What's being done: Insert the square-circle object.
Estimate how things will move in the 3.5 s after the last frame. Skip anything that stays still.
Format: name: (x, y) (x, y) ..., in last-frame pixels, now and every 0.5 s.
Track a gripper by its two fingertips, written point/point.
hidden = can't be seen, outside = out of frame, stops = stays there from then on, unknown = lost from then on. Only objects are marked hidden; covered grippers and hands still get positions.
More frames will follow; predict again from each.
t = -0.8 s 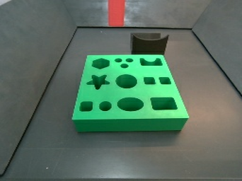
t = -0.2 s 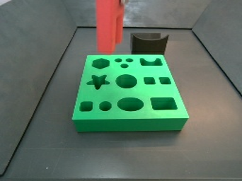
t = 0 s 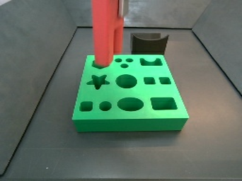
red square-circle peg: (108, 26) (102, 50) (98, 73) (95, 73) (92, 73) (92, 79) (96, 82) (93, 90)
gripper: (124, 13)/(102, 9) (118, 47)/(100, 40) (111, 72)/(101, 60) (106, 78)/(103, 65) (97, 83)/(99, 69) (96, 90)/(98, 76) (100, 91)/(102, 78) (98, 103)/(101, 90)

